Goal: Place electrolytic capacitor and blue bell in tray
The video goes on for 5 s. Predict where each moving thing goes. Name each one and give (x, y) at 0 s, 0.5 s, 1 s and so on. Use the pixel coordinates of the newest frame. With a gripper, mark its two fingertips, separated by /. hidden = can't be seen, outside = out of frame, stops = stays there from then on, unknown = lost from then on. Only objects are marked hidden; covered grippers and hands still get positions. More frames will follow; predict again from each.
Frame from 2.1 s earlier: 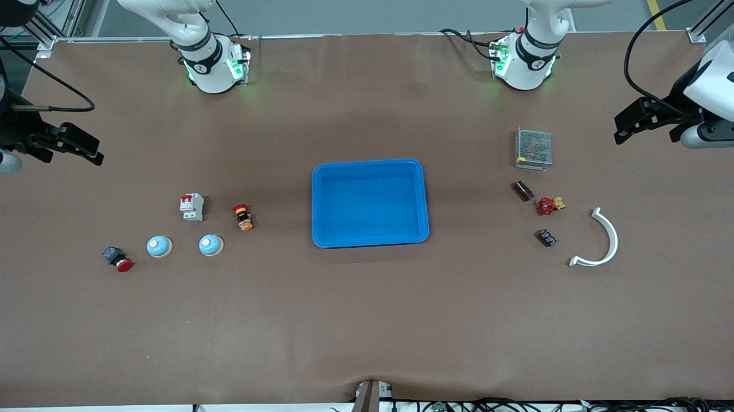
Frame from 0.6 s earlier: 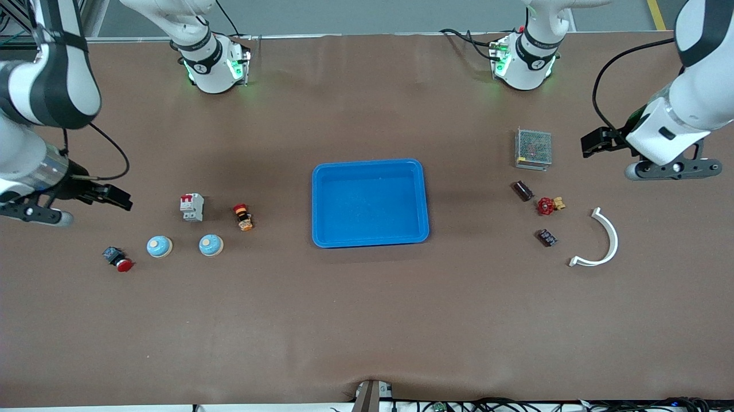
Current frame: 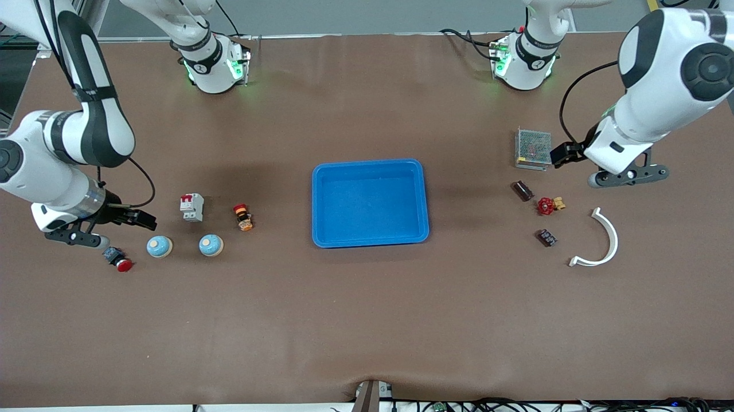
light blue bell: (159, 246) (159, 246) (159, 246) (159, 246) (159, 245) (158, 240) (173, 232) (228, 224) (285, 209) (317, 194) (333, 183)
dark cylindrical capacitor: (523, 190) (523, 190) (523, 190) (523, 190) (523, 190) (523, 190) (521, 192) (518, 197) (487, 195) (450, 189) (418, 183)
robot's left gripper: (557, 165)/(596, 160) (538, 172)/(572, 163) (526, 178)/(556, 168) (515, 187)/(542, 175) (514, 196)/(534, 184) (511, 196)/(528, 186) (514, 193)/(522, 188) (511, 200)/(520, 195) (480, 198)/(488, 192) (446, 191)/(454, 185) (416, 187)/(423, 180)
robot's right gripper: (122, 222)/(153, 227) (126, 237)/(156, 240) (138, 243)/(166, 246) (146, 245)/(174, 248) (149, 247)/(175, 250) (151, 242)/(171, 245) (156, 232)/(174, 240) (222, 221)/(236, 237) (283, 204)/(293, 223) (314, 189)/(322, 208) (328, 176)/(335, 194)

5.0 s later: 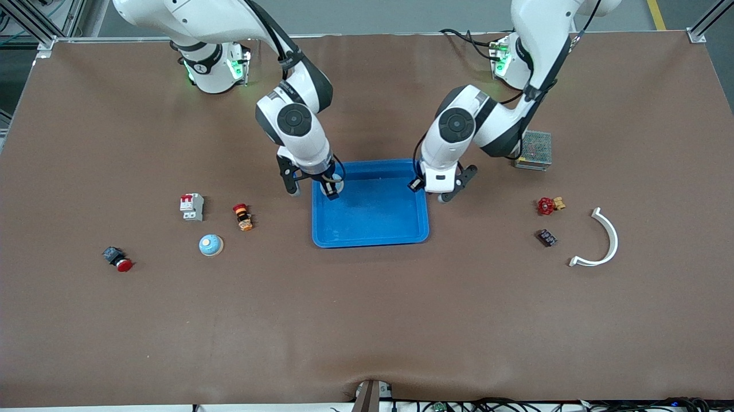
dark cylindrical capacitor: (419, 183) (401, 189) stops
black capacitor with markings: (546, 238) (546, 238) (546, 238) (546, 238) (546, 238) (546, 238) (546, 238) (545, 239) (542, 241) (523, 241) (476, 234)
robot's left gripper: (417, 187)/(424, 180) (396, 190)/(402, 182) (395, 194)/(401, 186) (392, 206)/(408, 185) (442, 217)/(463, 193) (518, 232)/(541, 210) (543, 241)/(565, 221) (537, 244)/(553, 230) (540, 240)/(548, 234) (521, 240)/(528, 233) (473, 231)/(479, 222)
robot's right gripper: (327, 177)/(334, 194) (334, 170)/(341, 187) (335, 177)/(341, 194) (335, 179)/(341, 195) (333, 178)/(341, 198) (331, 175)/(341, 200) (284, 177)/(308, 196) (242, 197)/(271, 208) (214, 209)/(244, 216) (181, 225)/(212, 228) (187, 235)/(217, 237)

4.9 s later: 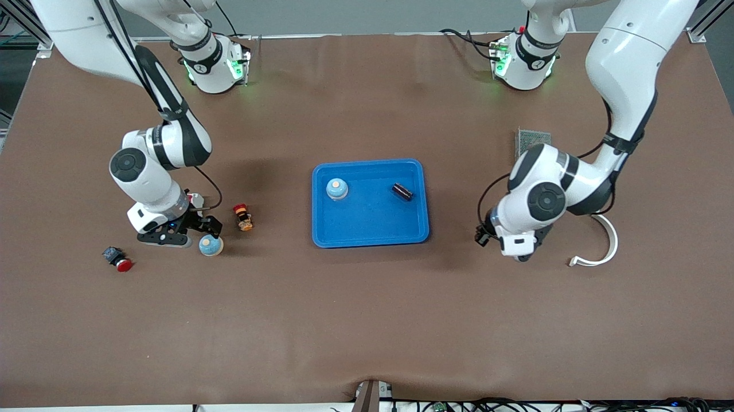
light blue bell: (211, 245) (211, 245) (211, 245) (211, 245) (211, 245) (211, 245) (213, 244) (235, 241) (277, 232) (306, 224) (320, 219)
black capacitor with markings: (484, 236) (436, 228) (410, 225) stops
robot's left gripper: (481, 233)/(487, 224) (431, 224)/(436, 214) (403, 223)/(407, 213) (397, 221)/(400, 212) (401, 228)/(405, 214) (409, 244)/(419, 215) (448, 247)/(469, 222) (506, 241)/(538, 222) (546, 219)/(585, 204) (603, 167)/(650, 157) (614, 141)/(665, 134)
robot's right gripper: (186, 234)/(215, 236) (188, 240)/(217, 243) (190, 247)/(218, 250) (198, 246)/(226, 250) (199, 245)/(227, 249) (199, 245)/(226, 248) (202, 243)/(223, 247) (226, 239)/(242, 250) (272, 229)/(284, 246) (316, 213)/(322, 232) (340, 200)/(347, 219)

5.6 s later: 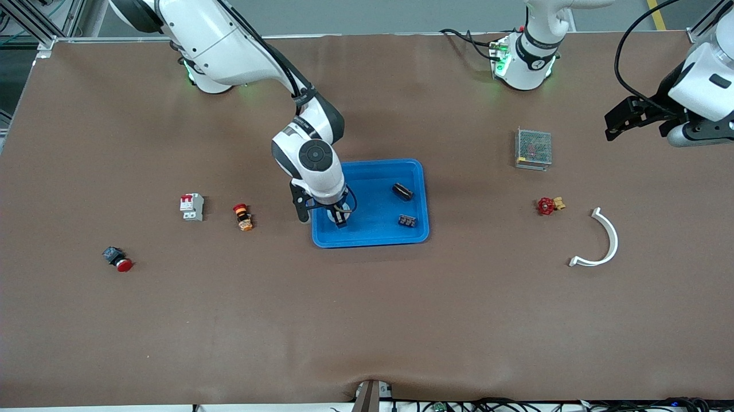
robot's left gripper: (609, 137)/(658, 133) (612, 139)/(661, 135) (614, 141)/(662, 137) (618, 136)/(667, 132) (619, 136)/(668, 131) (620, 131)/(669, 126) (622, 129)/(672, 125) (625, 131)/(675, 126) (619, 135)/(668, 130) stops
robot's right gripper: (335, 203)/(342, 221) (335, 206)/(341, 225) (335, 210)/(342, 230) (332, 208)/(342, 233) (327, 203)/(340, 229) (296, 204)/(318, 228) (216, 233)/(246, 249) (162, 245)/(196, 252) (107, 229)/(147, 232) (75, 193)/(120, 197) (22, 162)/(73, 170)

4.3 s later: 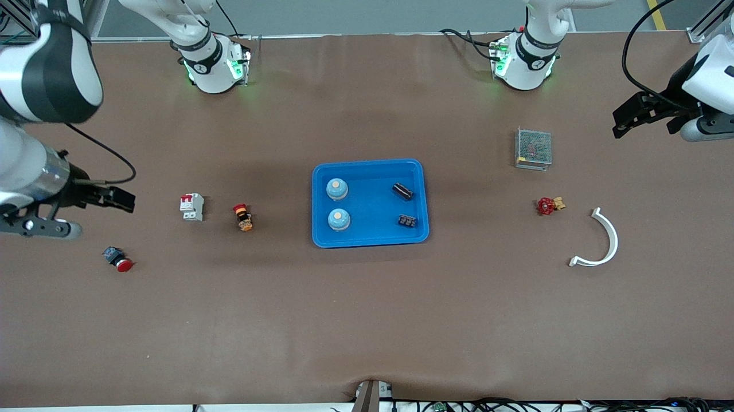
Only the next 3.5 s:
robot's right gripper: (87, 204)/(131, 208) (36, 168)/(85, 175) outside/(47, 163) outside/(22, 144) outside/(28, 145) outside/(38, 147) stops

